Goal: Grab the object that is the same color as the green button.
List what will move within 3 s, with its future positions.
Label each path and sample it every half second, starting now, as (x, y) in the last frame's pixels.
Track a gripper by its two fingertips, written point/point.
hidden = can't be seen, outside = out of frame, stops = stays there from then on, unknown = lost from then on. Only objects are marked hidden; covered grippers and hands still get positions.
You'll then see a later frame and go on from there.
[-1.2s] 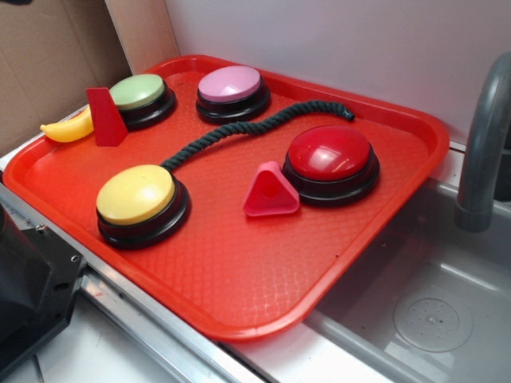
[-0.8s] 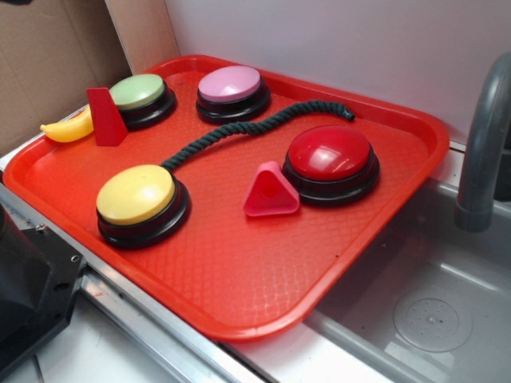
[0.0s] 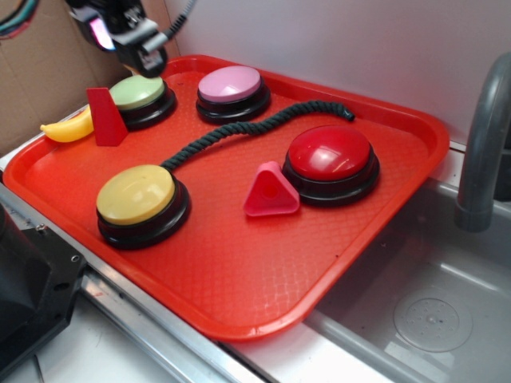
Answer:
dark green rope: (255, 128) (255, 128) (255, 128) (239, 112) (214, 87) (189, 62) (173, 46)
robot's right gripper: (115, 51)/(151, 70) (174, 104)/(207, 125) (188, 130)/(221, 152) (197, 144)/(223, 161) (199, 145)/(212, 154) (162, 84)/(176, 90) (119, 18)/(133, 23)

